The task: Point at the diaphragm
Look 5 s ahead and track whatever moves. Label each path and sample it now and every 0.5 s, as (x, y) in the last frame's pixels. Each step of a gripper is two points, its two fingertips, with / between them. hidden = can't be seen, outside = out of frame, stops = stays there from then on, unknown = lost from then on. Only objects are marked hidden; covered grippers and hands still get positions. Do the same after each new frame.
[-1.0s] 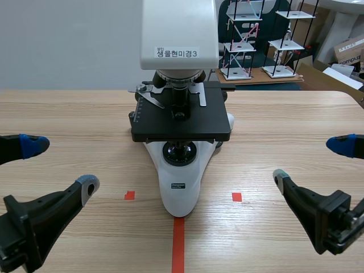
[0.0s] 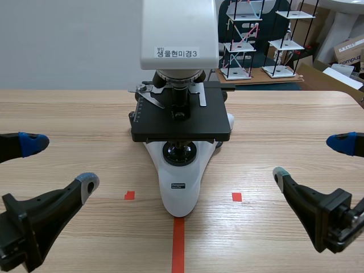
robot's left gripper: (46, 146)/(88, 175) (46, 145)/(88, 174) (38, 130)/(81, 161) (47, 179)/(82, 209) (52, 179)/(85, 199) (56, 177)/(88, 198) (98, 182)/(131, 205) (134, 170)/(135, 170) (130, 165)/(130, 165) (131, 171)/(131, 171) (131, 171)/(131, 171)

